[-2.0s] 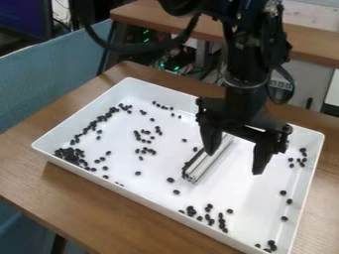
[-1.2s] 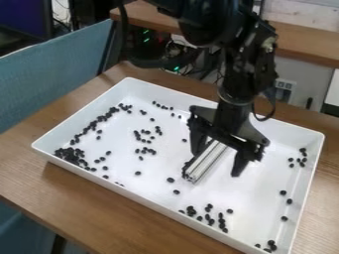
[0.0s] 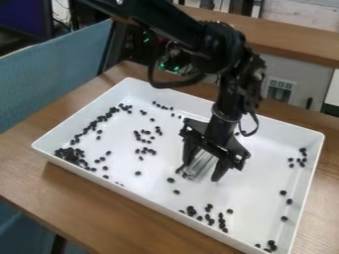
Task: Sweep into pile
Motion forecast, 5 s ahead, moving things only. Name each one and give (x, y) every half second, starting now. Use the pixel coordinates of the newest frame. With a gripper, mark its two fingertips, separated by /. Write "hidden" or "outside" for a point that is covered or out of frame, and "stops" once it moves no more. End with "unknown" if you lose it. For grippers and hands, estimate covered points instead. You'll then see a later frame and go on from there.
silver aluminum bar: (210, 156) (198, 139) (186, 121) (158, 117) (119, 122) (95, 129) (126, 145) (197, 178) (258, 191) (182, 128) (127, 106)
black beans: (155, 162) (155, 162) (155, 162) (155, 162) (155, 162) (156, 162) (161, 164) (179, 171) (196, 178) stops
black robot gripper: (186, 166)/(214, 181) (175, 153)/(199, 164) (165, 139)/(184, 147) (136, 135)/(153, 142) (96, 138)/(112, 145) (69, 143)/(84, 152) (96, 161)/(111, 171) (165, 197)/(182, 207) (224, 214)/(243, 225) (157, 146)/(174, 152) (106, 126)/(123, 130)

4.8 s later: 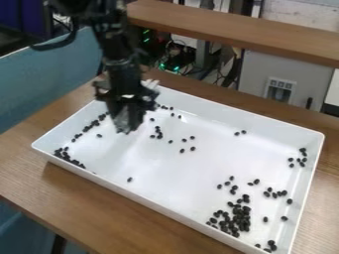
silver aluminum bar: (137, 105) (111, 108) (129, 112) (164, 124) (204, 148) (241, 172) (229, 168) (170, 139) (110, 111) (126, 117) (170, 128)
black beans: (198, 178) (198, 178) (199, 179) (203, 180) (211, 185) (218, 191) (223, 193) stops
black robot gripper: (117, 126)/(133, 130) (90, 125)/(106, 130) (107, 127)/(122, 132) (140, 136)/(155, 142) (177, 162)/(194, 169) (210, 187)/(228, 197) (197, 184)/(215, 194) (143, 156)/(160, 163) (88, 128)/(105, 133) (106, 134)/(122, 139) (148, 144)/(164, 150)

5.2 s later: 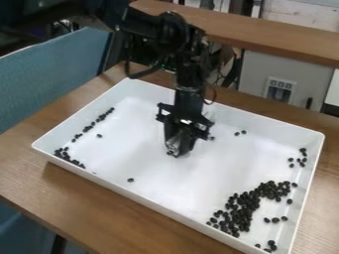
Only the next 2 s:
silver aluminum bar: (191, 133) (226, 157) (247, 174) (249, 177) (249, 177)
black robot gripper: (167, 148)/(183, 154) (198, 170)/(214, 179) (211, 182)/(233, 195) (198, 166)/(231, 183) (182, 137)/(216, 152)

